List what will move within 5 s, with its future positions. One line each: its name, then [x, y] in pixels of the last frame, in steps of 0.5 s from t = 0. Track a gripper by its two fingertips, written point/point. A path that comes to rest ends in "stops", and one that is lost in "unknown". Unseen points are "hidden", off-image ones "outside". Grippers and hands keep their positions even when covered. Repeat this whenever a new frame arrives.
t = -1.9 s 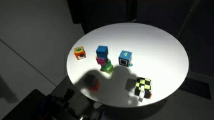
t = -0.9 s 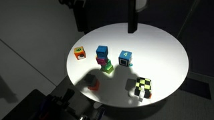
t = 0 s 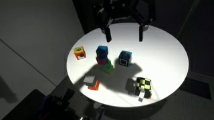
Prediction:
gripper: [141, 41]/[111, 42] [143, 47]/[119, 47] [144, 61]/[123, 58] [146, 66]/[127, 62] [146, 67]/[126, 64] [146, 70]/[127, 66] [150, 78]/[131, 74] [148, 81]/[131, 77] [150, 84]/[133, 79] [152, 86]/[134, 82] [150, 87]/[137, 83]

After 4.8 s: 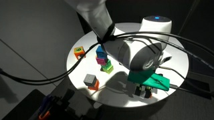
black and lime checkered soft cube: [143, 88] [144, 83] [144, 77] [143, 71] [138, 63] [134, 57] [131, 53] [129, 52] [127, 51] stops
gripper: [151, 87]/[135, 83] [149, 86]/[141, 84] [149, 81]/[144, 80] [145, 69]/[142, 69] [139, 61]/[136, 61] [135, 53]/[133, 53] [133, 50]/[131, 50] [132, 49]/[129, 48] [129, 49]/[127, 49] stops

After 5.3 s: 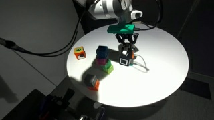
gripper: [131, 48]/[125, 48] [135, 50]/[122, 48] [136, 50]/[123, 48] [136, 48]/[123, 47] [134, 46]/[121, 44] [136, 45]/[123, 43] [136, 46]/[123, 44] [136, 46]/[123, 44] [136, 46]/[123, 44] [137, 42]/[123, 41] [135, 37]/[121, 37]

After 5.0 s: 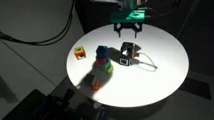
gripper: [135, 37]/[121, 37] [131, 32]/[117, 32] [122, 32]/[107, 34] [116, 36]/[101, 37] [115, 39]/[99, 39] [114, 39]/[99, 40] [114, 39]/[99, 40] [111, 37]/[97, 38] [106, 32]/[91, 34] [99, 31]/[86, 33] [95, 35]/[83, 38]

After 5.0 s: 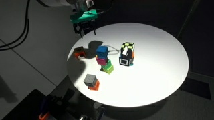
gripper: [95, 35]/[83, 38] [93, 38]/[81, 39] [93, 38]/[82, 40] [93, 38]/[82, 40] [91, 39]/[80, 41] [87, 40]/[76, 42] [83, 44]/[73, 46] [83, 46]/[73, 50] [83, 47]/[74, 50] [83, 48]/[74, 51] [83, 50]/[75, 53]

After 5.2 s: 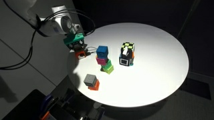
orange soft cube with number 6: [80, 53] [81, 50] [82, 46] [84, 42] [83, 38] [84, 35] [85, 33] [85, 33] [86, 30] [89, 27] [91, 25]
gripper: [83, 50]/[76, 52] [82, 47]/[78, 48] [84, 41]/[81, 42] [86, 37]/[82, 38] [85, 36]/[81, 36] [85, 31]/[81, 32] [87, 30]/[83, 30] [87, 30]/[83, 30] [87, 28]/[83, 29] [91, 21]/[87, 22] [94, 21]/[90, 22]

